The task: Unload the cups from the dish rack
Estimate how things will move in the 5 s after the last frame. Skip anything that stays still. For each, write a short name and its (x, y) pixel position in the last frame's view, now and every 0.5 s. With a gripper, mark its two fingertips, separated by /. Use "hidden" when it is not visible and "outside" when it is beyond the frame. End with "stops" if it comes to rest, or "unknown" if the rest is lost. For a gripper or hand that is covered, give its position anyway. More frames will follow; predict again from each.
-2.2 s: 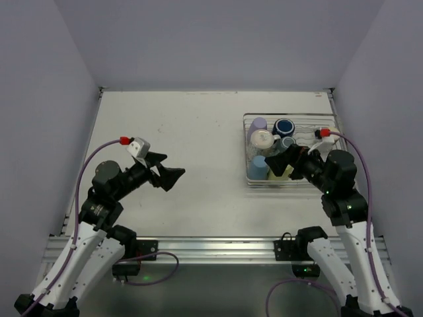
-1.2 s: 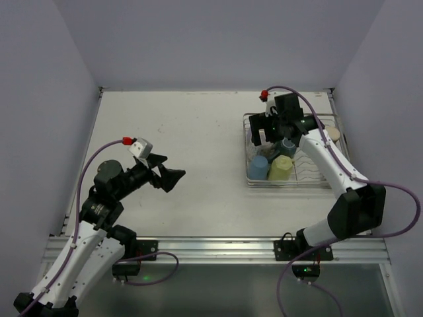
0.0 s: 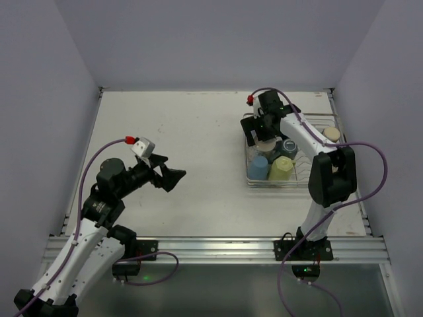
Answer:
white patterned mug with orange interior: (262, 149) (264, 145) (266, 136) (259, 137) (251, 139) (243, 140) (234, 151) (155, 107) (133, 138) (131, 137) hidden
robot's left gripper: (168, 158)/(185, 171) (168, 158)/(185, 170) (180, 155)/(193, 164) (207, 147)/(214, 153) (230, 135)/(234, 139) (242, 143)/(242, 143) (236, 150)/(237, 151) (159, 104)/(162, 104) (140, 133)/(142, 132) (124, 119)/(146, 113) (163, 138)/(183, 142)
robot's right gripper: (250, 145)/(270, 138) (252, 138)/(272, 131) (254, 127)/(276, 122) (253, 121)/(273, 121) (244, 124)/(259, 125) (244, 125)/(253, 129) (242, 120)/(249, 123) (245, 139)/(258, 138) (238, 161)/(254, 157) (247, 162)/(267, 160) (270, 162)/(295, 166)

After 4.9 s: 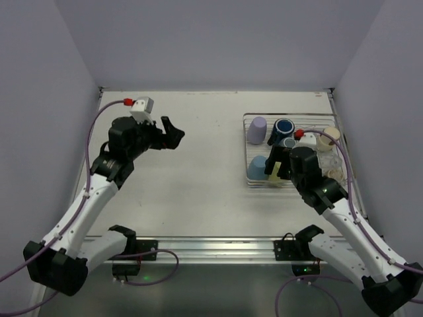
yellow-green mug: (281, 168) (281, 168) (281, 168) (258, 161) (236, 159) (224, 157) (202, 141) (170, 122) (164, 131) stops
robot's left gripper: (161, 130)/(182, 132) (162, 153)/(181, 162) (164, 155)/(182, 163) (193, 159)/(200, 168) (222, 172)/(225, 179) (228, 166)/(228, 166) (203, 149)/(204, 150) (174, 128)/(176, 128) (170, 137)/(171, 137) (157, 128)/(179, 131) (168, 125)/(190, 131)
robot's right gripper: (267, 161)/(291, 164) (273, 164)/(297, 168) (274, 162)/(294, 167) (279, 151)/(298, 155) (241, 154)/(248, 154) (235, 156)/(238, 156) (235, 155)/(242, 155) (239, 157)/(255, 157) (243, 165)/(262, 164) (252, 156)/(274, 157) (273, 144)/(297, 150)

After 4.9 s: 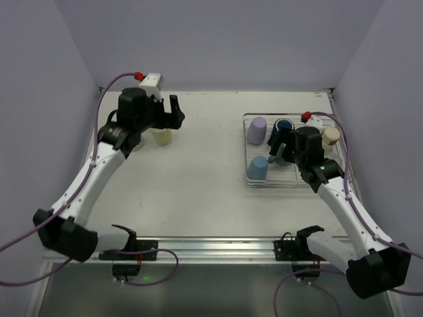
grey-teal mug: (282, 155) (282, 155) (280, 155) (278, 139) (248, 153) (233, 157) (215, 141) (199, 130) (185, 129) stops
robot's left gripper: (161, 113)/(184, 117) (172, 162)/(190, 174) (173, 161)/(190, 174) (188, 159)/(201, 170) (215, 158)/(220, 163) (225, 158)/(227, 160) (217, 150)/(218, 150) (205, 129)/(207, 130) (192, 130)/(194, 130) (186, 125)/(198, 128) (183, 106)/(204, 111)
robot's right gripper: (273, 145)/(296, 151) (275, 141)/(298, 146) (275, 145)/(294, 148) (280, 135)/(301, 140) (250, 150)/(260, 150) (234, 159)/(238, 157) (236, 156)/(241, 153) (246, 154)/(260, 153) (250, 159)/(267, 158) (254, 156)/(273, 158) (265, 145)/(282, 147)

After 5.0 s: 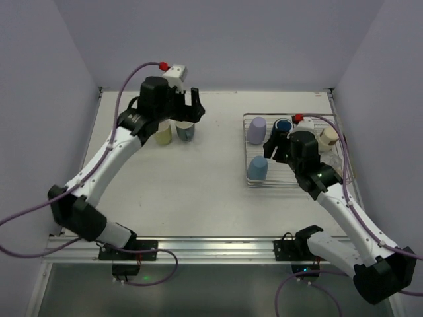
light blue tumbler: (258, 168) (258, 168) (258, 168) (258, 163) (258, 157) (257, 160) (258, 162) (263, 154) (237, 154) stops
robot's left gripper: (183, 106)/(204, 111) (166, 160)/(184, 169) (163, 165)/(182, 173) (172, 166)/(188, 176) (177, 167)/(192, 176) (177, 168)/(191, 177) (179, 169)/(193, 178) (193, 172)/(201, 180) (217, 171)/(223, 176) (225, 166)/(230, 171) (216, 167)/(221, 173)
robot's right gripper: (265, 145)/(282, 147) (256, 161)/(275, 161) (252, 167)/(268, 166) (263, 154)/(269, 154) (252, 154)/(270, 154) (249, 151)/(266, 151) (252, 154)/(266, 154) (257, 141)/(273, 145) (234, 141)/(242, 146) (230, 142)/(236, 146) (231, 140)/(239, 144)

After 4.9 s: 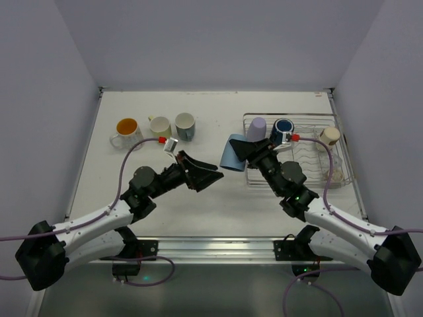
light blue tumbler: (235, 153) (229, 156) (220, 157) (198, 151) hidden (147, 158) stops
robot's left gripper: (217, 166)/(222, 173) (224, 177)/(229, 180) (221, 163)/(227, 165) (206, 156)/(207, 157) (168, 160)/(169, 160) (153, 165)/(157, 165) (139, 157)/(161, 158) (144, 140)/(166, 140) (157, 153)/(176, 161) (162, 156)/(180, 166) (163, 156)/(181, 166)
robot's right gripper: (232, 140)/(239, 143) (225, 144)/(234, 147) (222, 148)/(230, 151) (221, 151)/(231, 154) (225, 158)/(244, 157) (223, 175)/(244, 170) (227, 174)/(247, 170) (252, 150)/(265, 150) (254, 129)/(273, 132) (249, 120)/(268, 121) (253, 124)/(269, 125)

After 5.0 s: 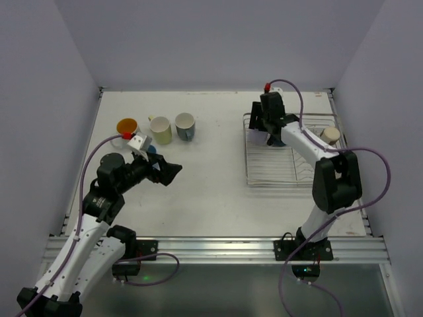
lavender tumbler: (258, 131) (241, 142) (223, 154) (212, 160) hidden hidden (145, 147) (146, 150) (147, 153) stops
robot's left gripper: (163, 156)/(181, 166) (185, 154)/(193, 161) (206, 162)/(209, 168) (210, 159)/(210, 159) (168, 145)/(169, 145) (148, 140)/(149, 140) (150, 147)/(151, 147) (152, 153)/(152, 153) (147, 151)/(156, 152) (158, 131)/(177, 136) (172, 163)/(188, 175)
robot's right gripper: (254, 123)/(270, 125) (251, 132)/(262, 132) (224, 151)/(228, 149) (215, 156)/(217, 154) (222, 172)/(230, 168) (225, 178)/(237, 174) (226, 178)/(239, 174) (226, 178)/(239, 174) (226, 178)/(239, 174) (253, 145)/(273, 147) (273, 130)/(295, 138)

